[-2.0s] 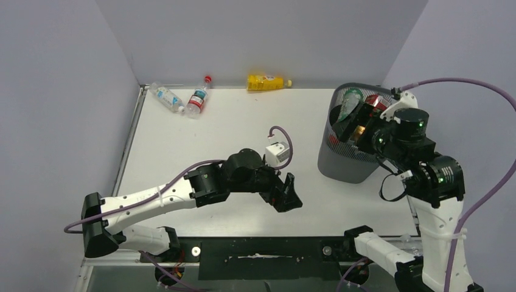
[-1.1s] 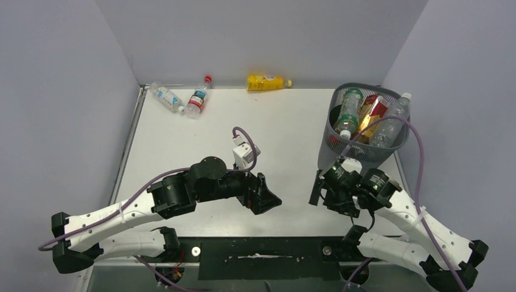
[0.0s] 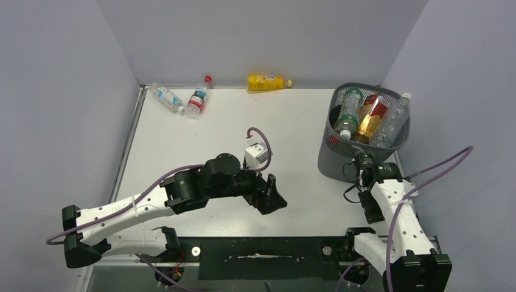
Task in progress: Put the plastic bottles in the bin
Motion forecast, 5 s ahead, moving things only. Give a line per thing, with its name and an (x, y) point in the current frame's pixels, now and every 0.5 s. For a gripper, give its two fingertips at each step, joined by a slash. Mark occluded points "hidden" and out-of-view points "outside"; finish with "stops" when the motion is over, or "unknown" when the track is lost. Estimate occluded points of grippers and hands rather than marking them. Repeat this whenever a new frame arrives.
grey mesh bin: (362, 133) (362, 133) (362, 133) (362, 133) (362, 133) (362, 133) (362, 133) (358, 130) (342, 114) (337, 110) (337, 110)
clear bottle with blue label: hidden hidden (425, 267) (425, 267) (425, 267) (427, 268) (431, 261) (434, 241) (422, 188) (406, 129) (364, 70)
clear bottle with green label: (349, 112) (349, 112) (349, 112) (349, 112) (349, 112) (349, 112) (349, 112) (346, 108) (331, 89) (327, 84) hidden
gold and red bottle: (370, 119) (370, 119) (370, 119) (370, 119) (370, 119) (370, 119) (370, 119) (366, 115) (347, 98) (342, 94) (342, 94)
clear unlabelled bottle: (391, 122) (391, 122) (391, 122) (391, 122) (391, 122) (391, 122) (391, 122) (387, 118) (366, 104) (359, 101) (359, 101)
robot's left gripper: (271, 188)/(286, 203) (272, 191)/(287, 206) (273, 191)/(288, 207) (272, 187)/(286, 202) (269, 184)/(283, 197) (267, 179)/(279, 192) (267, 179)/(279, 192) (267, 179)/(279, 192) (266, 178)/(280, 190) (265, 175)/(279, 186) (262, 172)/(277, 184)
robot's right gripper: (366, 196)/(374, 220) (397, 206)/(395, 230) (409, 221)/(401, 240) (404, 226)/(397, 241) (408, 237)/(398, 250) (408, 240)/(403, 247) (406, 240)/(404, 246) (396, 216)/(395, 223) (371, 167)/(373, 174) (369, 146)/(373, 153) (327, 92)/(334, 96)

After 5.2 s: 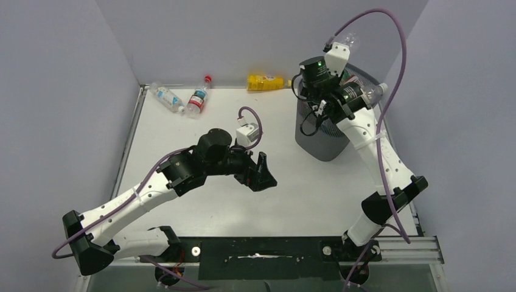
clear bottle with blue label: (339, 53) (339, 63) (338, 75) stops
robot's left gripper: (261, 170)/(276, 182) (258, 167)/(274, 178) (258, 166)/(273, 177) (256, 154)/(274, 164) (224, 108)/(243, 107) (228, 77)/(244, 78) (241, 64)/(259, 65) (243, 74)/(261, 73) (240, 76)/(256, 75) (254, 94)/(268, 95) (264, 104)/(277, 107)
robot's right gripper: (314, 87)/(322, 89) (324, 84)/(331, 87) (317, 93)/(329, 98) (315, 89)/(339, 100) (300, 85)/(328, 92) (278, 107)/(305, 107) (270, 124)/(294, 121) (284, 139)/(306, 137) (285, 145)/(306, 142) (284, 146)/(305, 144) (284, 150)/(305, 148)

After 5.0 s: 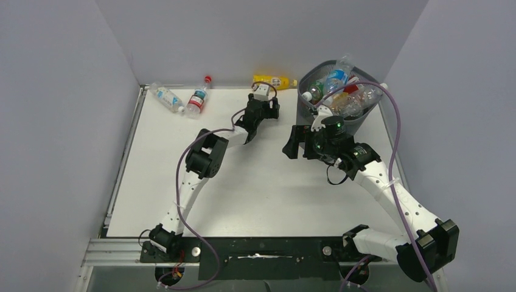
grey mesh bin: (337, 110) (337, 110) (337, 110) (337, 110) (337, 110) (337, 110) (341, 109) (350, 106) (358, 104) stops
clear bottle with blue label: (338, 77) (338, 78) (338, 79) (338, 79) (338, 79) (338, 79) (342, 78) (353, 76) (361, 74) stops
clear bottle with green label: (327, 84) (327, 84) (327, 84) (327, 84) (327, 84) (327, 84) (330, 83) (340, 79) (347, 77) stops
gold and red bottle: (342, 94) (342, 94) (342, 94) (342, 94) (342, 94) (342, 94) (345, 93) (355, 93) (362, 93) stops
clear unlabelled bottle: (359, 101) (359, 101) (359, 101) (359, 101) (359, 101) (359, 101) (363, 101) (373, 100) (381, 100) stops
robot's left gripper: (264, 102)/(278, 105) (256, 79)/(273, 81) (244, 61)/(259, 63) (239, 75)/(251, 77) (249, 83)/(260, 84) (243, 95)/(255, 95) (231, 100)/(245, 98) (214, 98)/(230, 95) (196, 91)/(214, 91) (213, 88)/(230, 90) (227, 86)/(243, 90)
robot's right gripper: (284, 150)/(305, 148) (283, 149)/(304, 147) (278, 151)/(298, 149) (276, 153)/(296, 151) (277, 155)/(296, 153) (272, 150)/(293, 145) (265, 134)/(284, 127) (284, 129)/(303, 126) (258, 136)/(277, 128) (270, 89)/(290, 87) (281, 87)/(298, 89)

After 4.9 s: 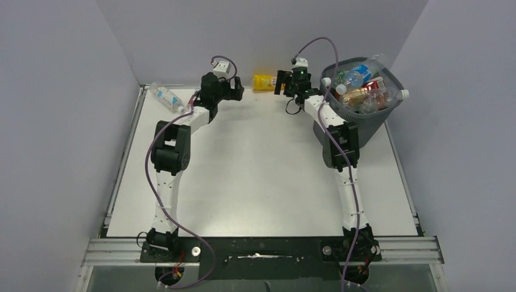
grey mesh bin: (358, 104) (372, 101) (380, 100) (385, 98) stops
clear bottle with blue label: (361, 74) (377, 71) (385, 68) (392, 65) (392, 65) (392, 65) (392, 65) (392, 65) (392, 65) (392, 65) (396, 66)
clear bottle with green label: (347, 77) (363, 73) (373, 70) (381, 67) stops
gold and red bottle: (362, 93) (377, 90) (384, 87) (389, 85) stops
clear unlabelled bottle: (381, 100) (396, 98) (402, 95) (407, 94) stops
robot's left gripper: (226, 85)/(243, 88) (231, 84)/(247, 87) (235, 86)/(250, 89) (236, 87)/(250, 89) (233, 84)/(248, 86) (227, 83)/(241, 84) (232, 83)/(245, 84) (239, 82)/(251, 84) (234, 91)/(245, 92) stops
robot's right gripper: (278, 88)/(296, 89) (293, 79)/(310, 84) (296, 84)/(308, 90) (295, 81)/(304, 87) (292, 78)/(300, 84) (282, 80)/(289, 85) (284, 86)/(292, 91) (292, 80)/(300, 86) (285, 79)/(293, 84) (275, 81)/(283, 85) (276, 89)/(283, 93)

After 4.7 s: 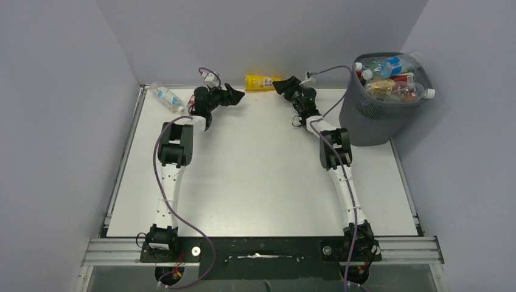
grey mesh bin: (385, 98) (391, 99) stops
clear bottle with blue label: (392, 65) (400, 66) (401, 65) (401, 65) (401, 65) (402, 64) (402, 64) (403, 64) (410, 63) (409, 64) (402, 64)
yellow bottle: (266, 82) (266, 82) (266, 82) (266, 82) (266, 82) (266, 82) (266, 82) (268, 84) (287, 97) (301, 109) (282, 123)
clear bottle with green label: (381, 67) (389, 67) (390, 65) (390, 65) (390, 65) (390, 64) (391, 64) (391, 64) (398, 63) (397, 64) (391, 64)
gold and red bottle: (389, 85) (397, 85) (397, 83) (397, 83) (397, 83) (397, 83) (397, 83) (397, 83) (405, 81) (404, 81) (397, 83)
clear unlabelled bottle: (407, 94) (414, 94) (412, 93) (412, 93) (412, 93) (412, 93) (412, 93) (412, 93) (420, 92) (419, 92) (412, 93)
robot's left gripper: (232, 92)/(243, 93) (234, 80)/(245, 81) (238, 85)/(248, 86) (242, 85)/(250, 87) (246, 86)/(254, 89) (264, 104)/(271, 108) (236, 90)/(250, 93) (245, 89)/(258, 94) (270, 107)/(278, 114) (271, 117)/(278, 125) (266, 121)/(274, 126)
robot's right gripper: (272, 83)/(280, 87) (283, 87)/(290, 92) (288, 78)/(296, 84) (286, 79)/(293, 84) (285, 79)/(293, 83) (287, 81)/(294, 84) (287, 83)/(294, 86) (287, 83)/(294, 87) (301, 82)/(307, 86) (292, 90)/(299, 93) (273, 109)/(281, 113)

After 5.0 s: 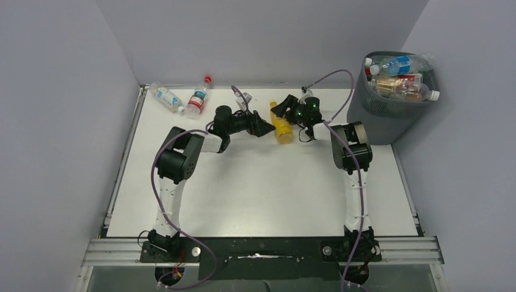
yellow bottle: (281, 124) (275, 131) (278, 133) (268, 126) (255, 117) (250, 112) (248, 115) (245, 120) (245, 122) stops
robot's left gripper: (266, 122)/(275, 127) (264, 131)/(276, 134) (262, 131)/(275, 134) (253, 136)/(267, 138) (234, 96)/(250, 99) (246, 91)/(259, 99) (244, 101)/(257, 108) (236, 116)/(251, 122) (240, 124)/(254, 131) (238, 128)/(251, 132) (238, 128)/(251, 132)
robot's right gripper: (272, 110)/(280, 114) (267, 121)/(278, 126) (271, 124)/(283, 129) (263, 123)/(277, 128) (283, 97)/(299, 101) (288, 112)/(303, 116) (283, 116)/(297, 120) (267, 123)/(278, 126) (290, 89)/(306, 90) (349, 60)/(360, 61) (354, 78)/(365, 79)

